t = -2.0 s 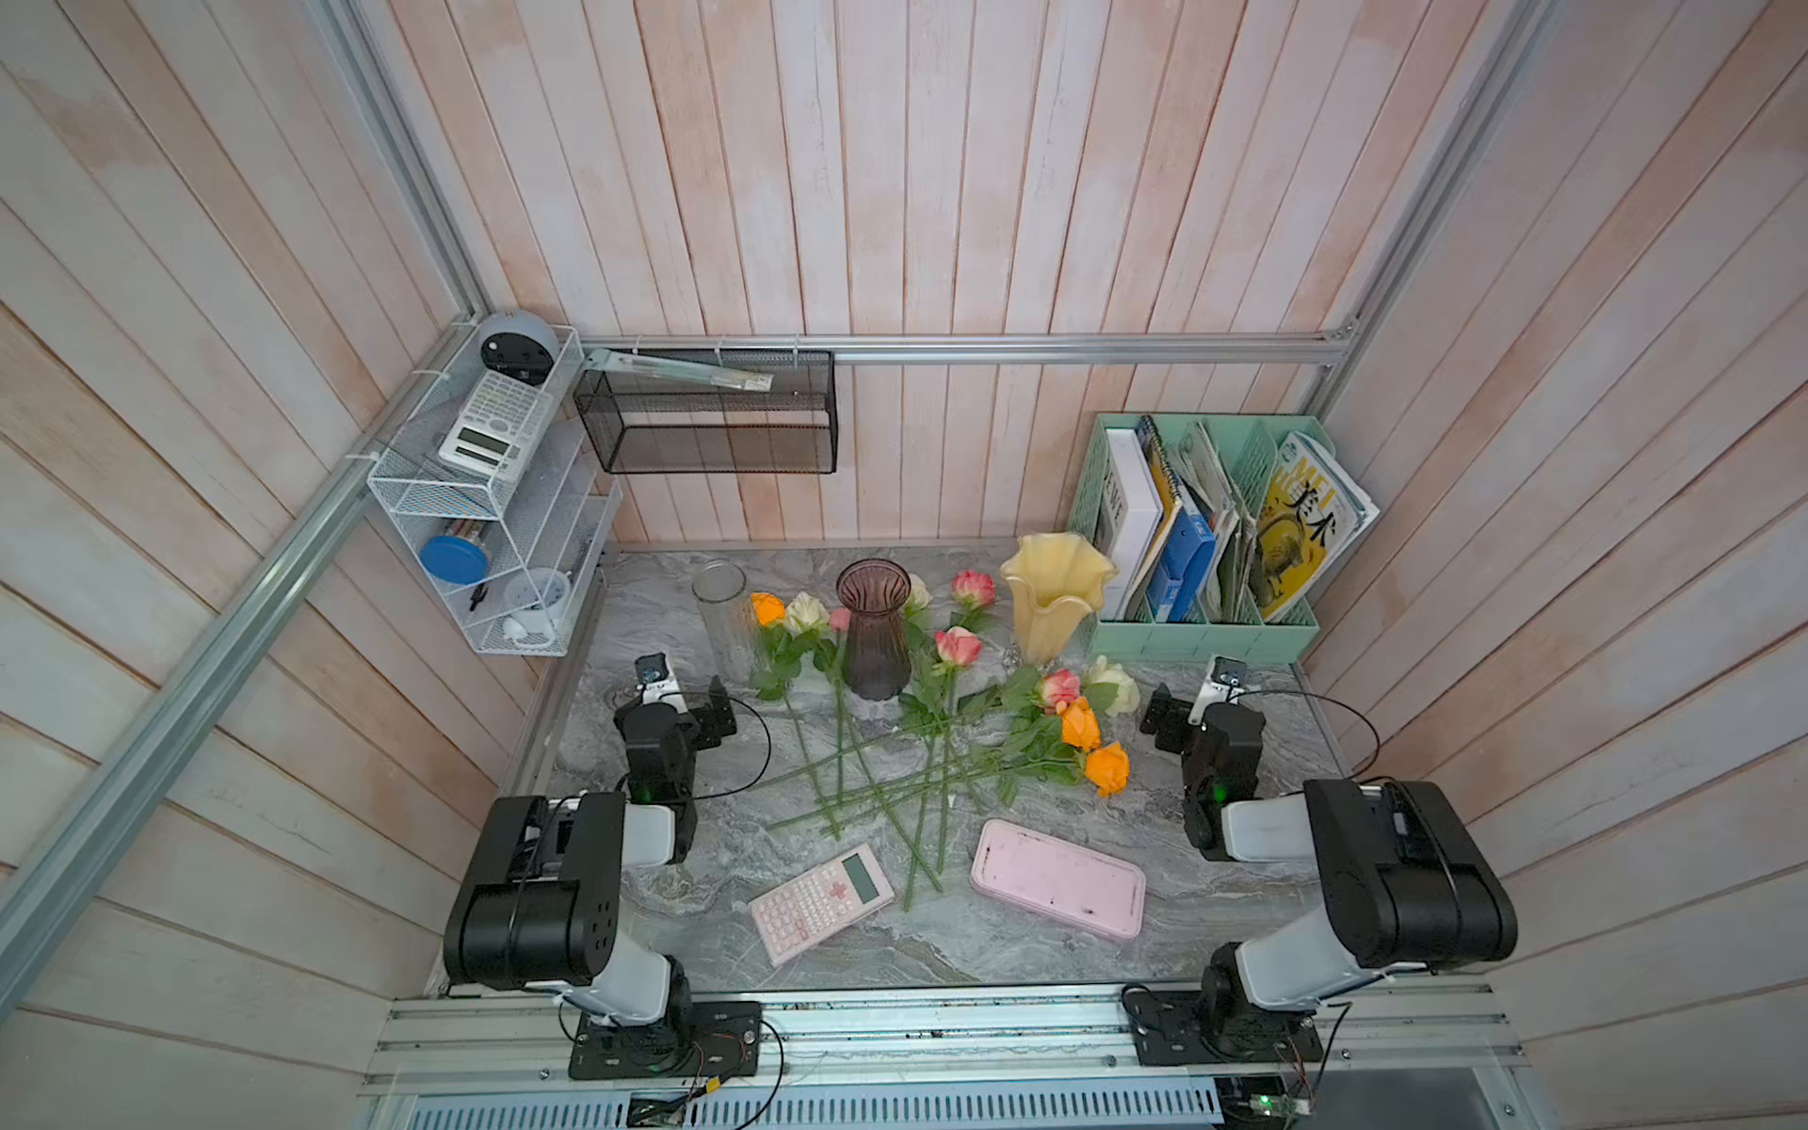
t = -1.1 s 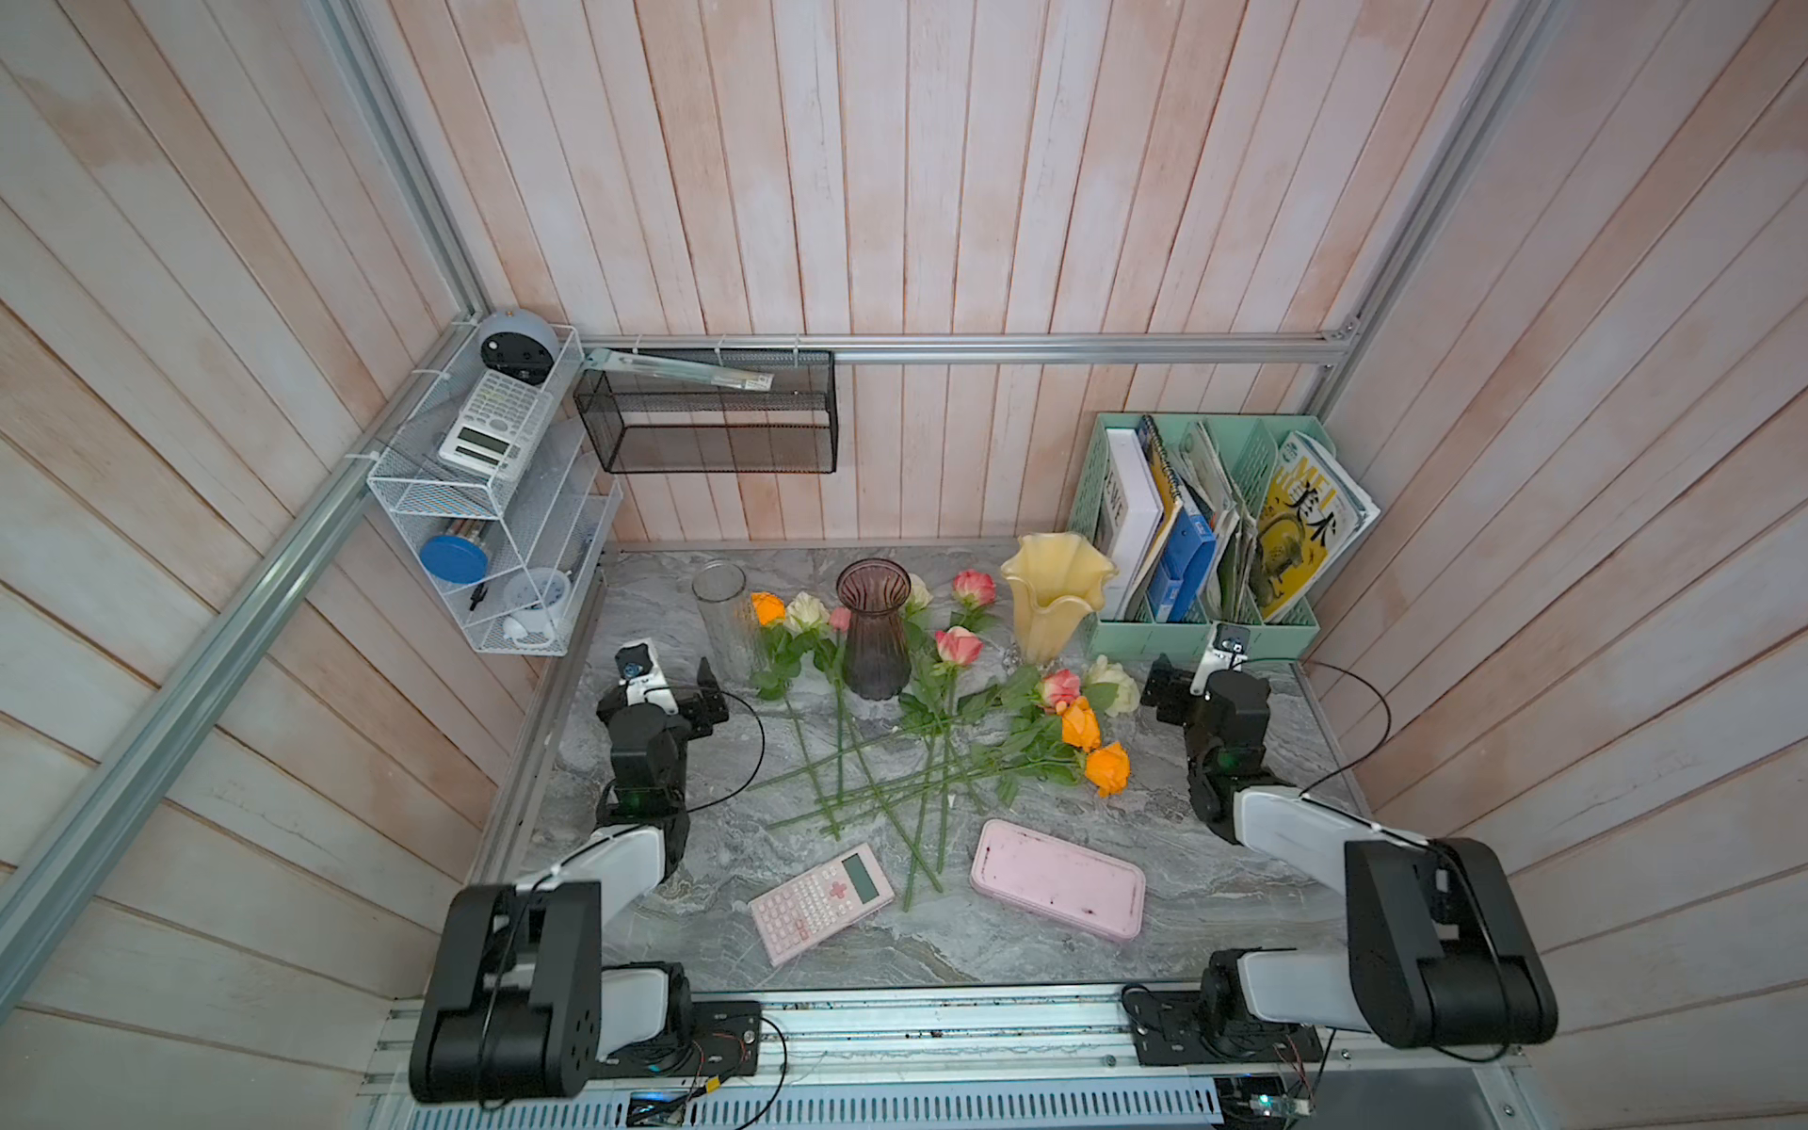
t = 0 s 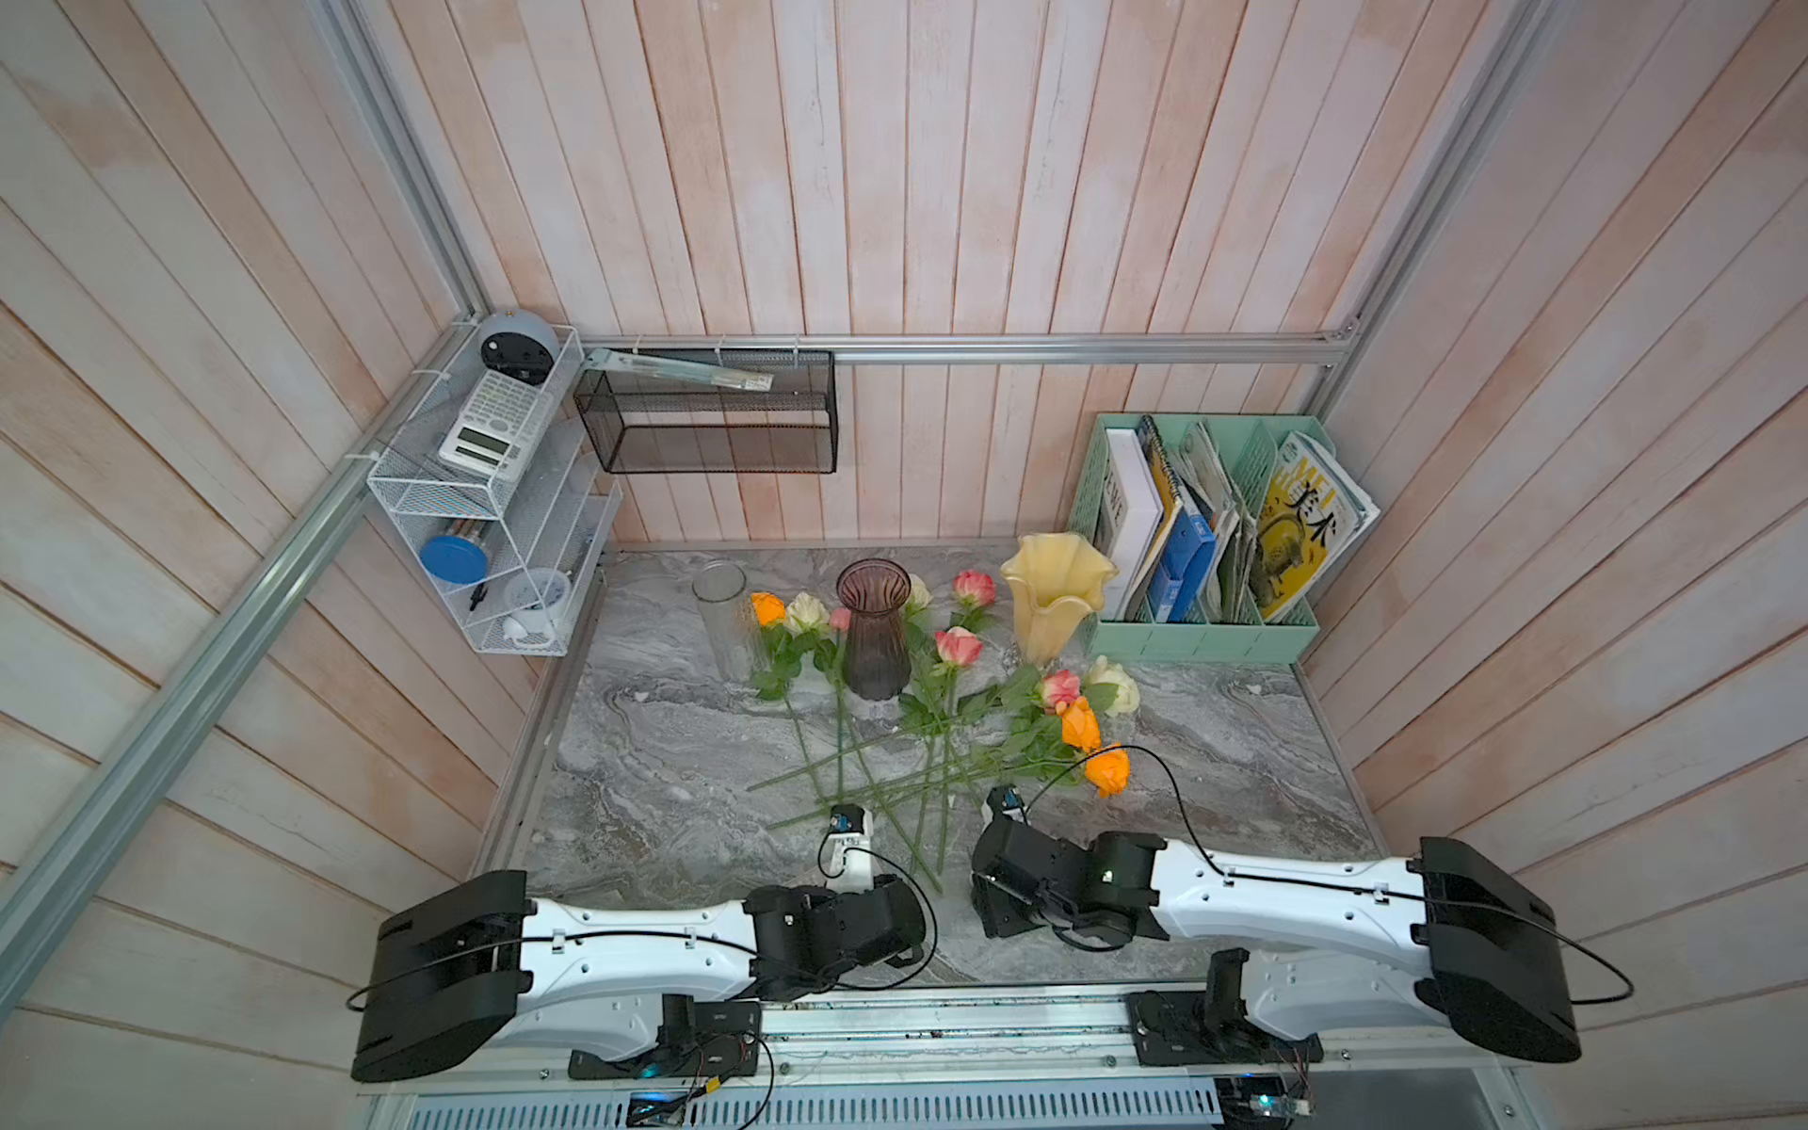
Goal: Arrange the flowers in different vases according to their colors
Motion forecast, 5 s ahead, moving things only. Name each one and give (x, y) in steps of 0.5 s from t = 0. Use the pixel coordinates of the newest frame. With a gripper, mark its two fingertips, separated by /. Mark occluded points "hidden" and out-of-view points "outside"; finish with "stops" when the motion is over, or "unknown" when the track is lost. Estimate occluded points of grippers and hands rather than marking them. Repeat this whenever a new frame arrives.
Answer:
pink calculator: hidden hidden hidden hidden (799, 901) (791, 896) (781, 888) (771, 881) (753, 876) stops
pink pencil case: hidden (1076, 890) (1131, 849) (1144, 839) stops
robot's left gripper: (874, 886)/(901, 885) (883, 887)/(909, 884) (841, 874)/(866, 866) (883, 875)/(918, 870) (886, 926)/(887, 926) (758, 879)/(758, 879) (762, 838)/(765, 836) (868, 914)/(869, 914) (793, 905)/(793, 904) (737, 852)/(737, 851) (808, 827)/(809, 826)
robot's right gripper: (974, 899)/(1016, 888) (966, 902)/(1012, 887) (1079, 875)/(1133, 874) (1065, 845)/(1121, 845) (1044, 829)/(1098, 826) (1008, 803)/(1060, 798) (987, 791)/(1038, 782) (988, 789)/(1039, 781) (974, 768)/(1023, 759) (956, 772)/(1002, 761) (951, 761)/(996, 750)

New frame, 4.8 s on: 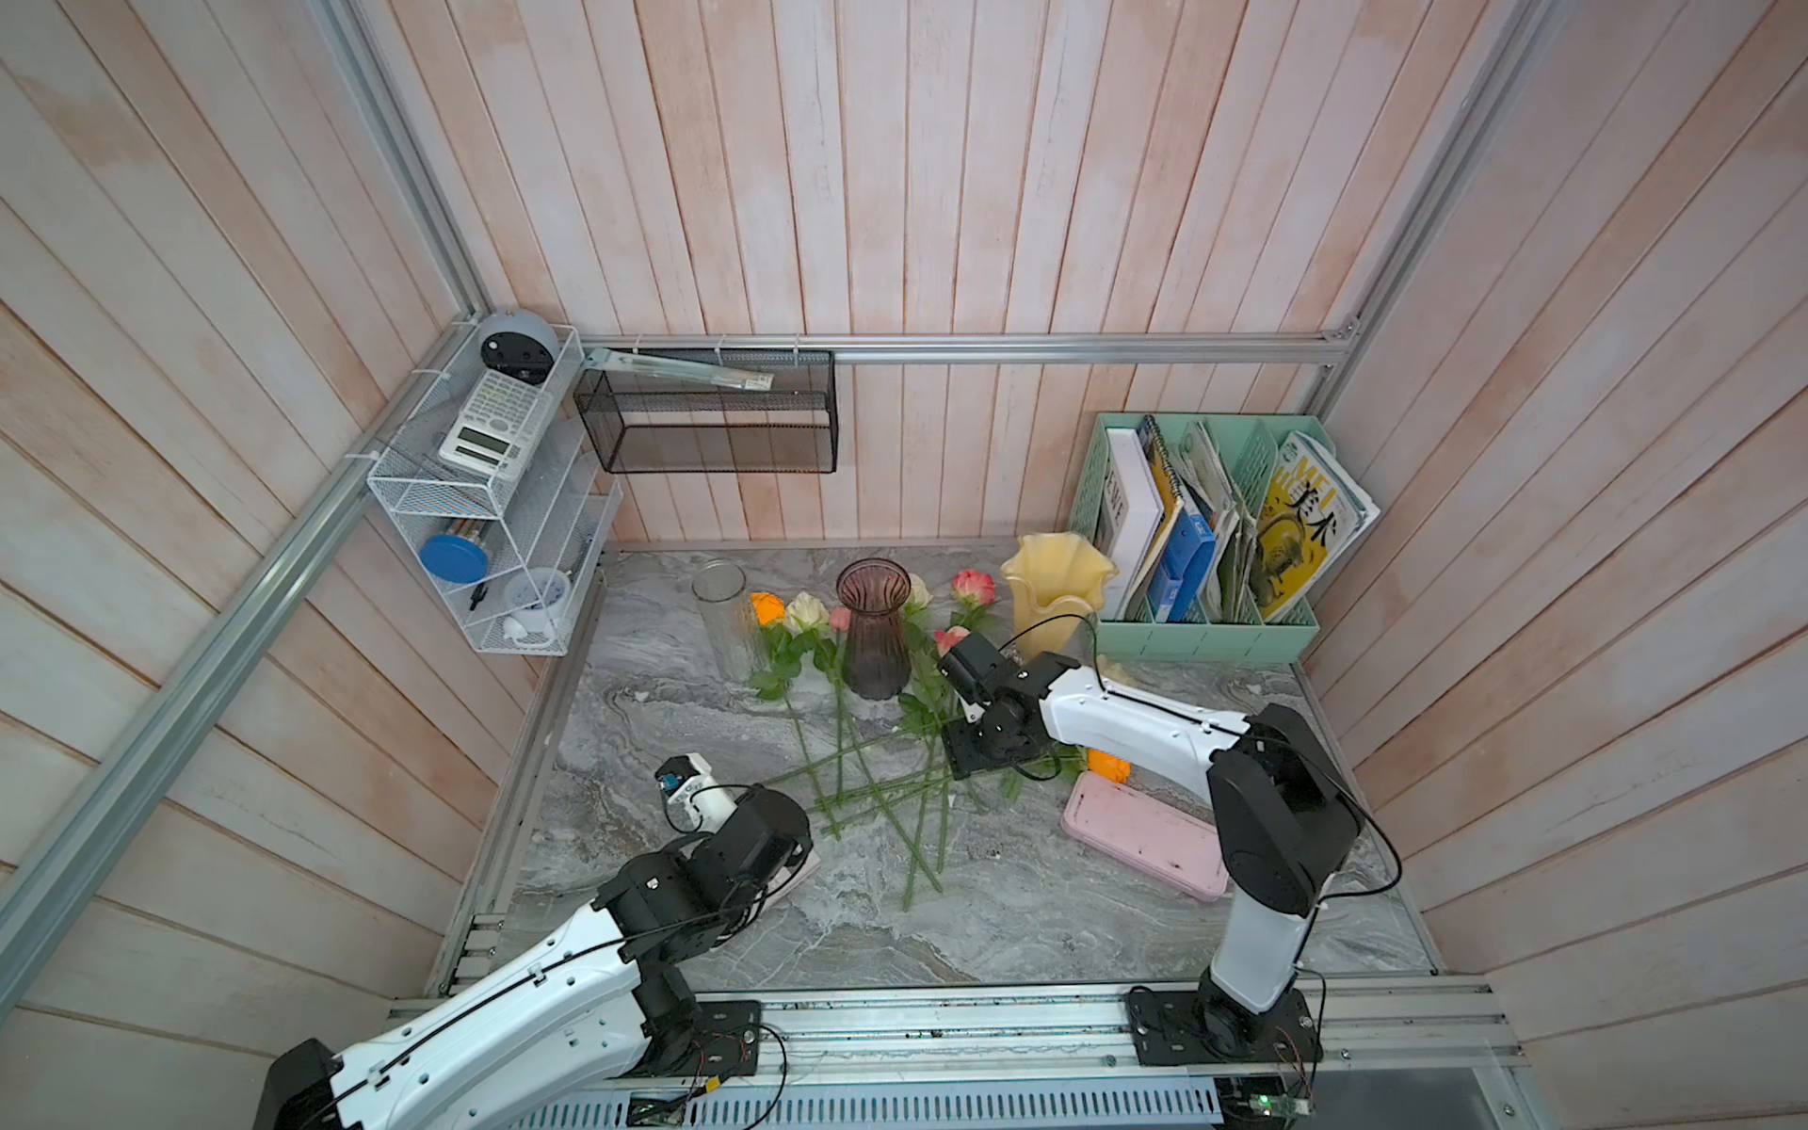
pink calculator: (746, 873) (746, 873) (734, 865) (709, 839) (692, 819) stops
white rose: (910, 701) (910, 701) (910, 701) (910, 701) (910, 701) (910, 701) (917, 698) (927, 685) (950, 621) (1014, 496) (1111, 372)
robot's left gripper: (765, 800)/(766, 800) (851, 896)/(852, 895) (805, 892)/(805, 892) (746, 870)/(746, 869) (714, 854)/(714, 852) (770, 804)/(792, 781) (814, 778)/(855, 760) (818, 771)/(864, 757) (819, 776)/(864, 763) stops
robot's right gripper: (953, 765)/(997, 753) (952, 761)/(996, 750) (952, 757)/(995, 746) (946, 765)/(988, 754) (946, 763)/(988, 752) (940, 746)/(970, 738) (940, 754)/(958, 749) (949, 750)/(954, 749) (963, 686)/(969, 684) (993, 594)/(999, 592) (1072, 486)/(1079, 485)

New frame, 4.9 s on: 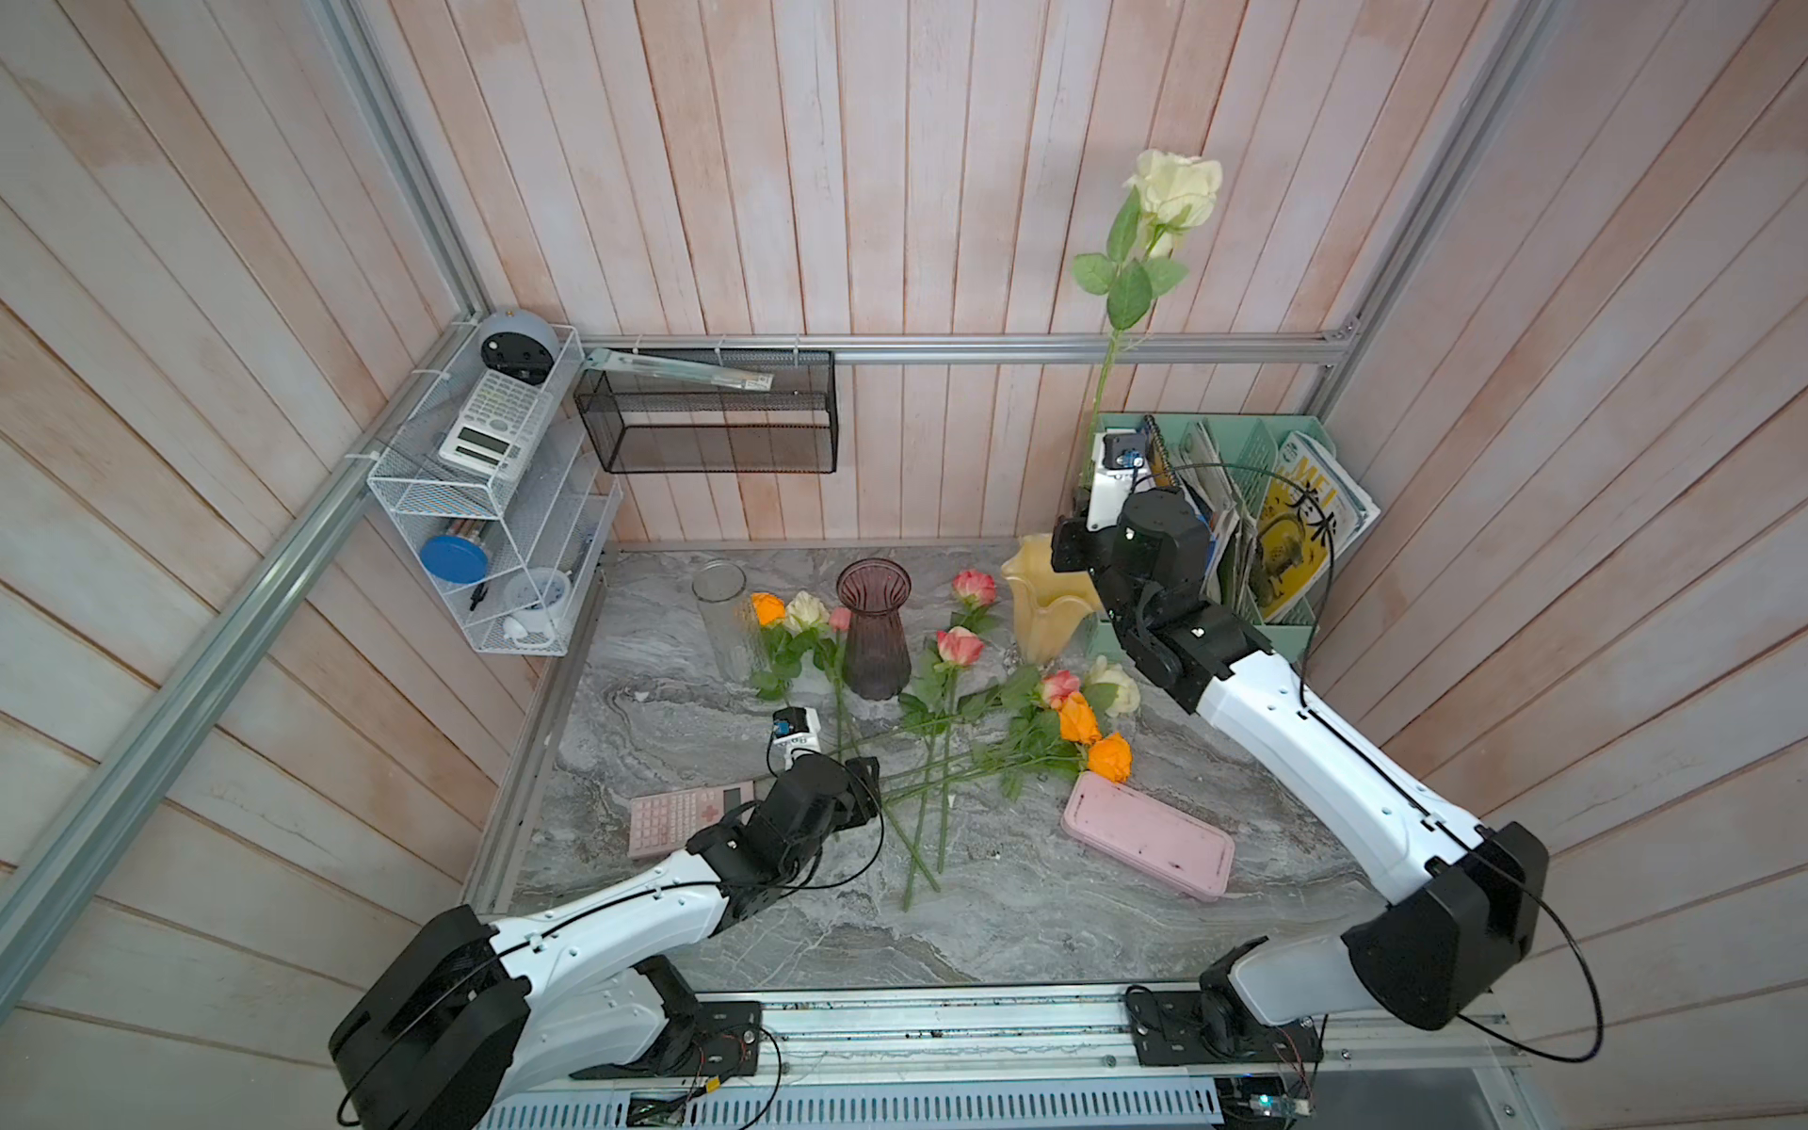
white rose: (1113, 364) (1104, 403) (1094, 442) (1084, 493) (1082, 541) (1114, 549) (1141, 564) stops
robot's left gripper: (831, 775)/(876, 763) (835, 778)/(880, 767) (838, 780)/(882, 769) (840, 779)/(884, 768) (842, 780)/(886, 770) (902, 718)/(951, 727) (895, 739)/(937, 768) (858, 733)/(896, 764) (856, 738)/(895, 764) (849, 768)/(897, 773) (863, 775)/(893, 774)
robot's right gripper: (1071, 491)/(1078, 490) (1053, 501)/(1059, 500) (1059, 554)/(1065, 553) (1066, 562)/(1081, 560) (1060, 573)/(1105, 569) (1094, 640)/(1147, 638) (1087, 709)/(1136, 706) (1079, 715)/(1126, 711) (1067, 721)/(1113, 716) stops

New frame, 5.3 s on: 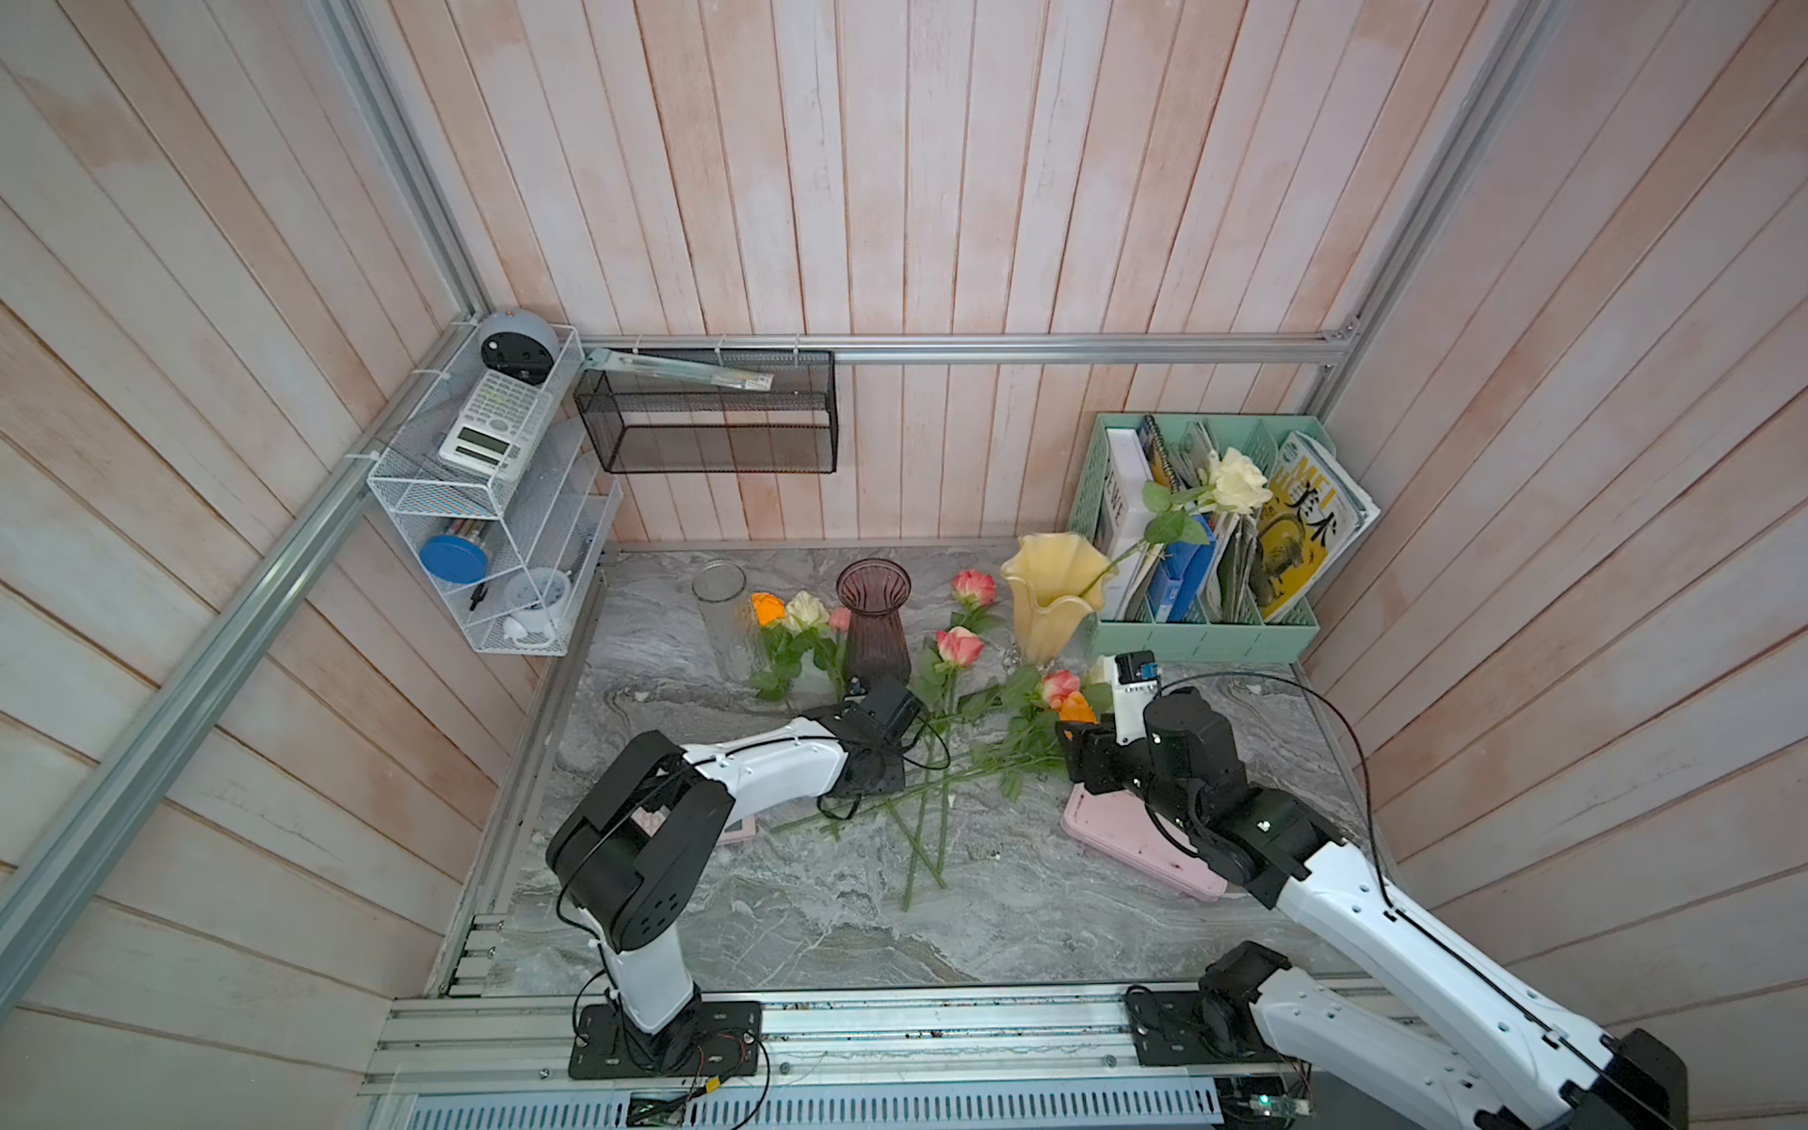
white rose: (853, 732) (848, 734) (845, 698) (845, 633) (982, 468) (1121, 369) (1141, 327) (1134, 439) (1162, 533) stops
robot's left gripper: (864, 776)/(882, 775) (864, 779)/(868, 778) (849, 753)/(853, 752) (843, 716)/(848, 716) (945, 579)/(950, 580) (1068, 486)/(1073, 488) (1107, 431)/(1111, 434) (1063, 502)/(1094, 515) (971, 509)/(1051, 537) (888, 639)/(931, 665) (881, 719)/(924, 755)
robot's right gripper: (1057, 725)/(1102, 719) (1059, 725)/(1104, 718) (1059, 728)/(1104, 721) (1050, 733)/(1094, 727) (1051, 768)/(1093, 764) (1049, 776)/(1091, 772) (1041, 784)/(1083, 780) (1045, 786)/(1085, 781) (1042, 778)/(1083, 775) (1068, 773)/(1074, 774) (1073, 785)/(1085, 786)

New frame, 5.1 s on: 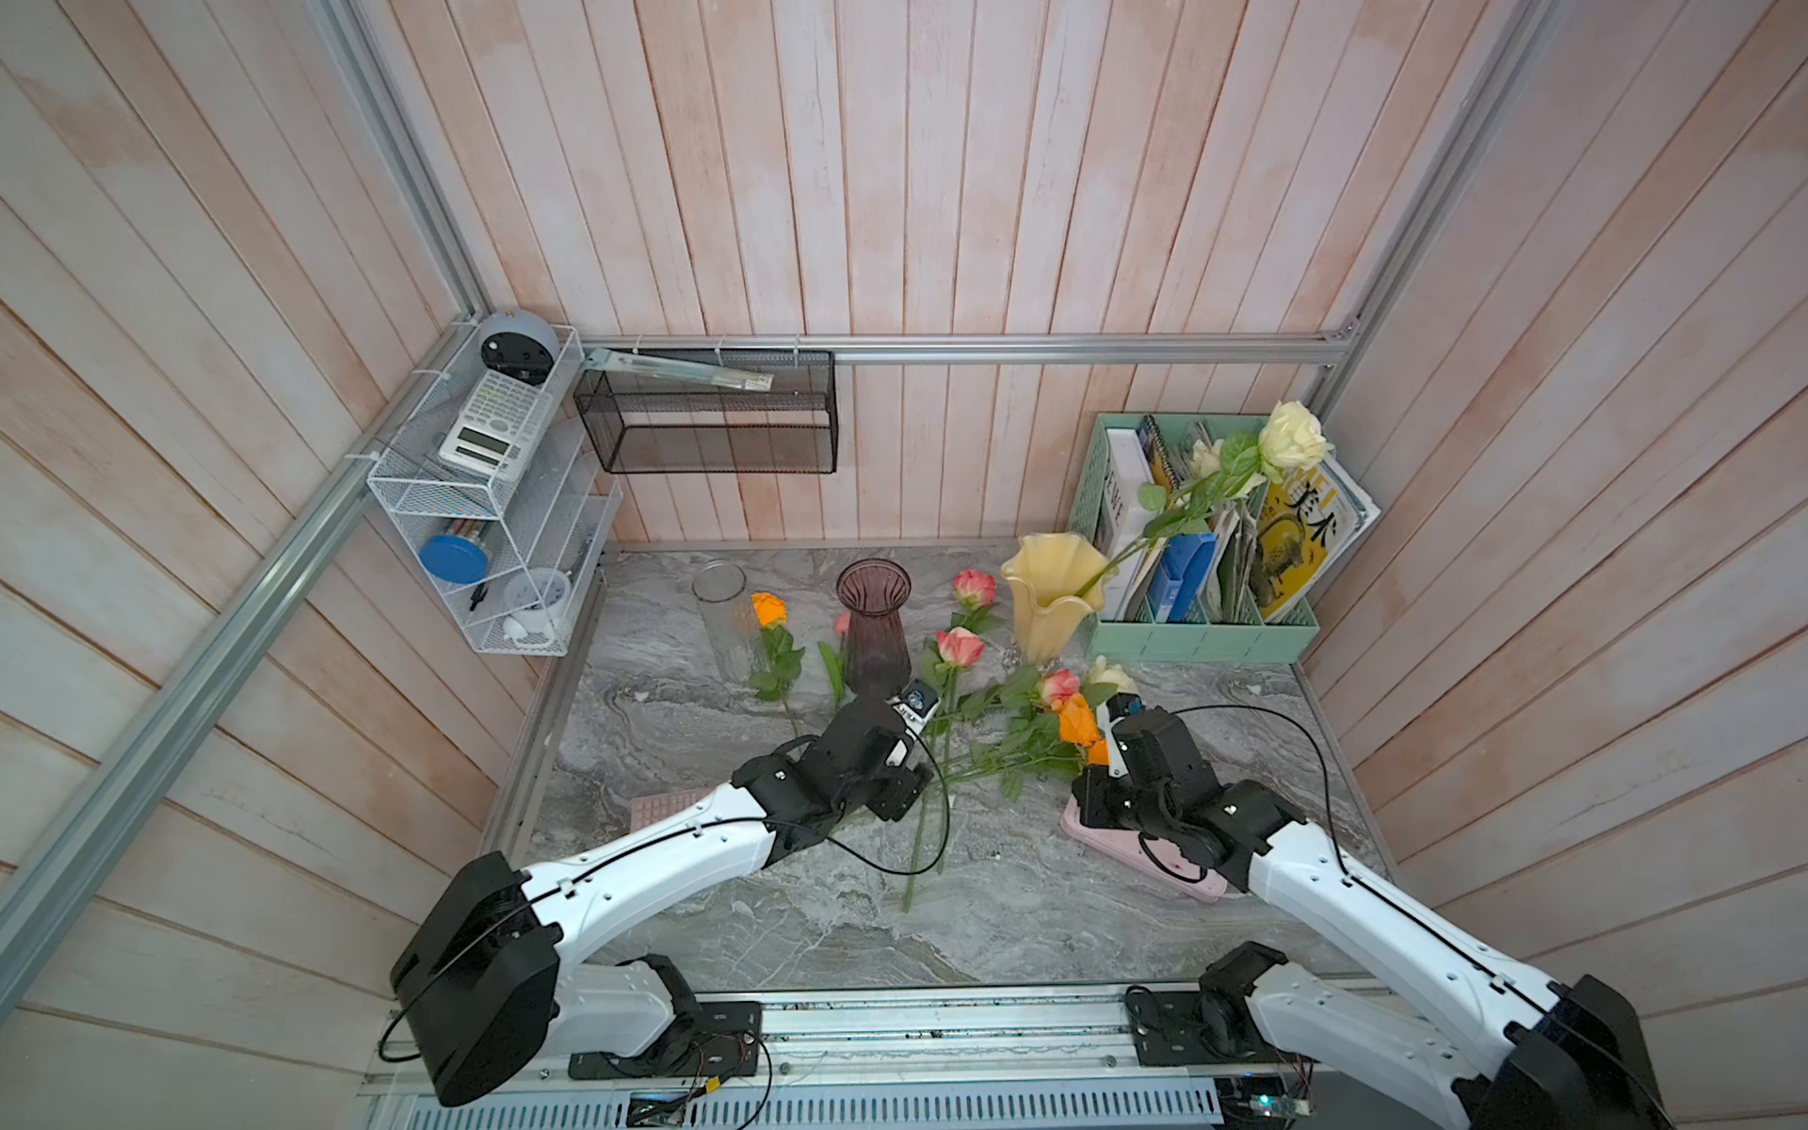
pink calculator: (692, 819) (692, 819) (692, 819) (692, 819) (692, 819) hidden hidden (695, 859) stops
pink rose: (932, 723) (932, 723) (932, 723) (932, 723) (932, 723) (932, 723) (925, 720) (909, 716) (903, 695) (894, 667) (886, 644)
robot's left gripper: (881, 731)/(924, 769) (883, 720)/(923, 755) (876, 718)/(906, 749) (865, 721)/(894, 751) (865, 723)/(892, 752) (870, 721)/(890, 742) (877, 733)/(883, 740) (883, 725)/(886, 728) (881, 705)/(884, 708) (883, 688)/(886, 691) (844, 682)/(848, 685)

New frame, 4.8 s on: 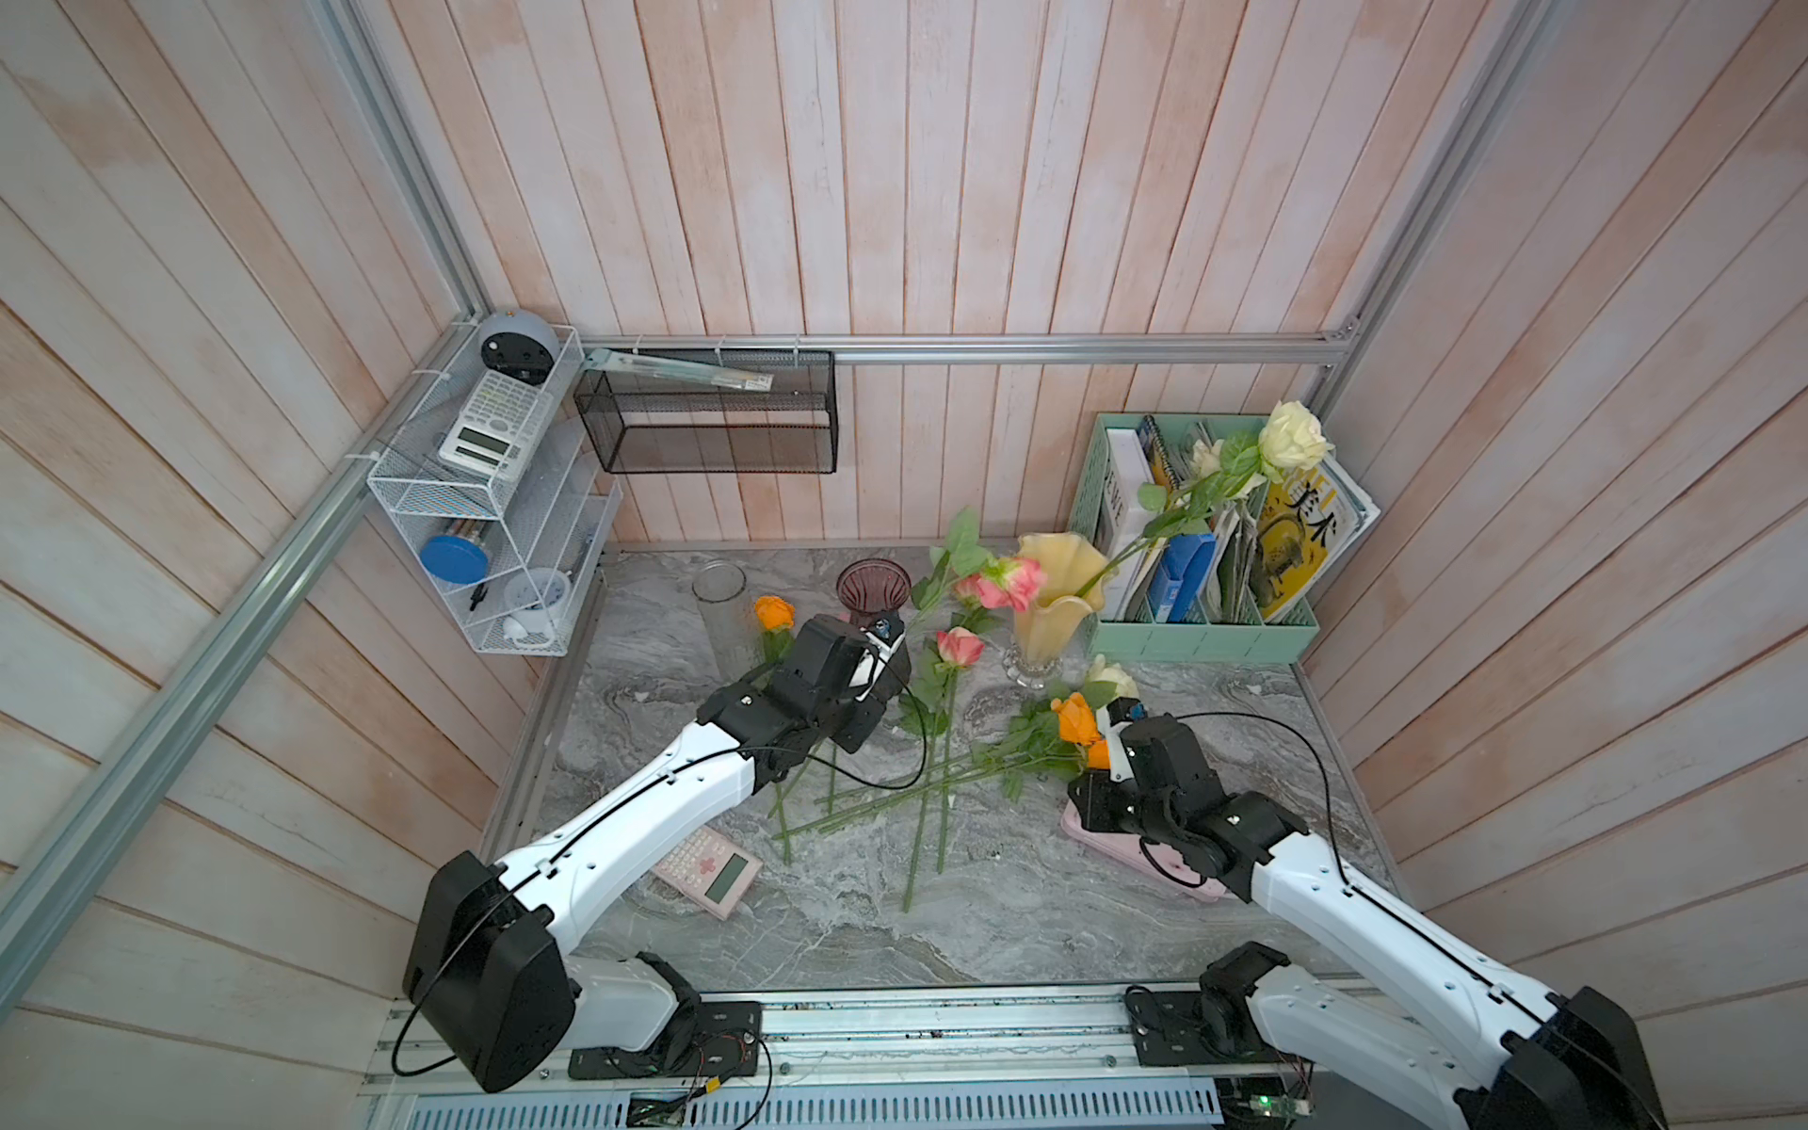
pink rose: (893, 658) (876, 623) (889, 444) (922, 390) (909, 466) (906, 505) stops
robot's left gripper: (861, 688)/(864, 691) (834, 678)/(838, 680) (875, 526)/(879, 528) (917, 466)/(921, 468) (890, 494)/(895, 495) (848, 550)/(896, 558) (844, 556)/(911, 567) (924, 692)/(970, 709) (933, 742)/(967, 754) (928, 759)/(964, 778) (914, 768)/(944, 791)

